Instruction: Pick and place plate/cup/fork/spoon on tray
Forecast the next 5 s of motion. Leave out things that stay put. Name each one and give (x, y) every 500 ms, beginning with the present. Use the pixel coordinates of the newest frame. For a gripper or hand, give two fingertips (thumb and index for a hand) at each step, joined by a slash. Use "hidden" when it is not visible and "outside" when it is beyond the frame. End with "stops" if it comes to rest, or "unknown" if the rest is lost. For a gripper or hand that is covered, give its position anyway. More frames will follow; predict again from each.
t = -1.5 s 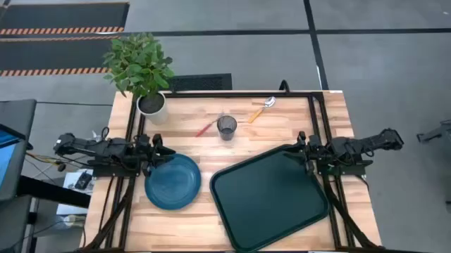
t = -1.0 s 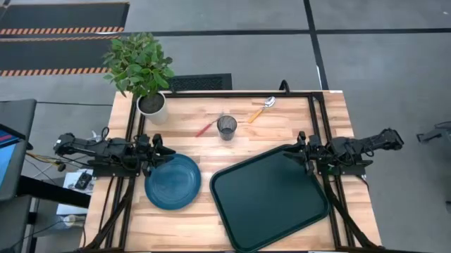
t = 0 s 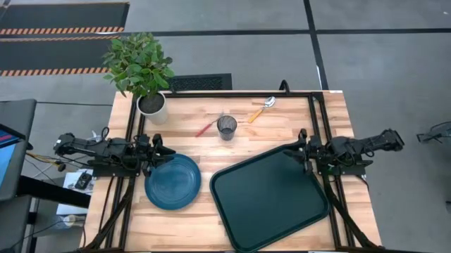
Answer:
clear gray cup: (227, 128) (227, 128) (227, 128) (227, 128) (227, 128) (227, 128) (227, 128) (227, 128) (227, 128) (230, 137) (233, 146)
robot's left gripper: (176, 153)/(174, 158) (173, 138)/(174, 141) (171, 132)/(172, 134) (172, 135)/(172, 137) (168, 130)/(167, 132) (180, 130)/(180, 137) (199, 125)/(205, 135) (215, 113)/(223, 120) (215, 117)/(224, 122) (217, 118)/(220, 120) (223, 118)/(223, 118)
robot's right gripper: (283, 152)/(283, 146) (286, 148)/(284, 144) (286, 148)/(284, 144) (288, 144)/(286, 142) (294, 136)/(291, 133) (305, 127)/(301, 120) (291, 126)/(296, 121) (297, 128)/(306, 124) stops

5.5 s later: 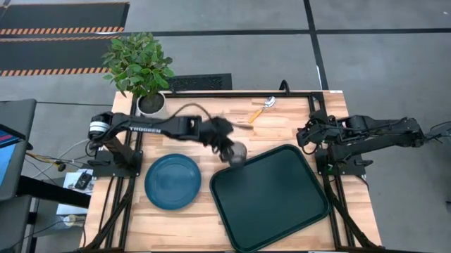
clear gray cup: (237, 155) (249, 171) (254, 182) (239, 183) (230, 182) (225, 181) stops
robot's left gripper: (235, 145)/(235, 145) (247, 161)/(247, 161) (254, 175)/(254, 175) (233, 170)/(233, 170) (223, 169)/(223, 169) (220, 168)/(220, 168) (220, 169)/(220, 169) (217, 170)/(219, 172) (216, 169)/(220, 173) (215, 167)/(218, 172) (204, 135)/(208, 141)

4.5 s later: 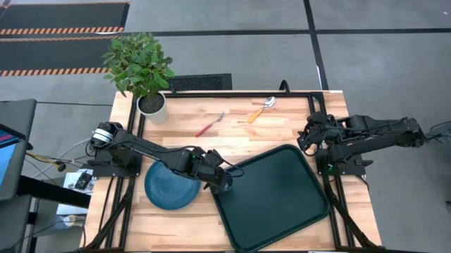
red-handled fork: (210, 124) (210, 124) (210, 124) (210, 124) (210, 124) hidden hidden (230, 129) (227, 129) stops
robot's left gripper: (215, 167)/(218, 172) (204, 135)/(208, 141) (207, 113)/(210, 117) (205, 118)/(208, 121) (206, 124)/(209, 127) (207, 128)/(207, 128) (212, 125)/(212, 126) (222, 128)/(222, 129) stops
robot's right gripper: (298, 133)/(305, 127) (295, 132)/(302, 127) (294, 134)/(302, 128) (294, 134)/(301, 128) (294, 134)/(301, 128) (294, 134)/(301, 128) (292, 133)/(300, 128) (278, 124)/(283, 122) (257, 134)/(260, 131) (258, 127)/(260, 125) (250, 126)/(252, 125)

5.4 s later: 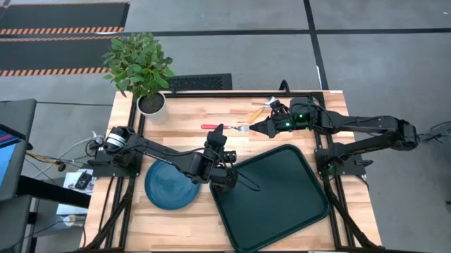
red-handled fork: (225, 127) (226, 130) (256, 128) (287, 164) (300, 196) (291, 202) (287, 202) (285, 197) stops
robot's left gripper: (222, 124)/(221, 125) (229, 130)/(229, 134) (232, 144)/(236, 151) (230, 149)/(236, 158) (231, 152)/(237, 162) (227, 152)/(233, 163) (224, 152)/(231, 162) stops
robot's right gripper: (250, 127)/(251, 126) (251, 124)/(251, 124) (274, 112)/(274, 111) (297, 149)/(297, 149) (299, 181)/(299, 181) (286, 182)/(286, 182) (282, 180)/(282, 180) (279, 173)/(279, 173) (282, 173)/(281, 172) (278, 173)/(277, 172) (277, 171)/(275, 168)

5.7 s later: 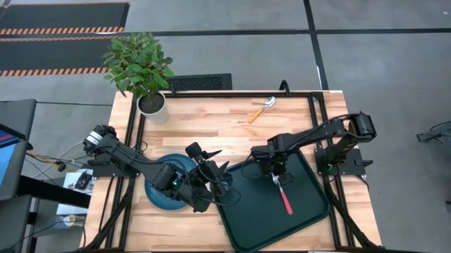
human hand: outside outside outside outside outside outside outside outside outside (296, 249)/(300, 241) (290, 241)/(288, 231)
robot's left gripper: (222, 150)/(228, 160) (222, 151)/(228, 161) (222, 147)/(229, 157) (222, 147)/(229, 156) (222, 147)/(229, 156) (222, 147)/(229, 156) (222, 147)/(229, 156) (225, 148)/(231, 157) (215, 136)/(222, 145) (216, 121)/(222, 129) (212, 129)/(218, 136)
robot's right gripper: (276, 174)/(274, 171) (280, 174)/(278, 171) (278, 172)/(276, 167) (280, 175)/(277, 168) (281, 175)/(278, 168) (282, 178)/(279, 171) (283, 176)/(281, 169) (278, 163)/(276, 155) (264, 113)/(267, 106) (263, 107)/(265, 101) (263, 112)/(262, 105)

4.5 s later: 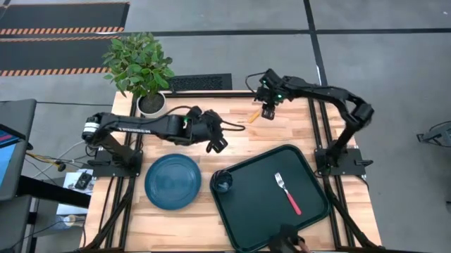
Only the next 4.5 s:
yellow-handled spoon: (262, 110) (262, 110) (263, 110) hidden hidden hidden (291, 187) (286, 212) (276, 210) (268, 206)
human hand: (296, 249)/(300, 241) (290, 241)/(287, 230) (290, 240)/(286, 229) (292, 245)/(289, 235) (294, 249)/(291, 238) outside outside outside outside outside
robot's left gripper: (216, 122)/(222, 129) (212, 129)/(218, 136) (212, 129)/(218, 137) (212, 129)/(218, 137) (221, 136)/(226, 143) (244, 149)/(247, 157) (257, 153)/(255, 158) (254, 170)/(253, 173) (253, 177)/(250, 181) (252, 179)/(250, 183)
robot's right gripper: (263, 107)/(265, 101) (264, 112)/(262, 106) (266, 112)/(264, 107) (268, 111)/(268, 111) (265, 107)/(265, 107) (279, 142)/(279, 142) (290, 184)/(290, 184) (281, 207)/(281, 207) (273, 203)/(273, 203) (264, 197)/(264, 197)

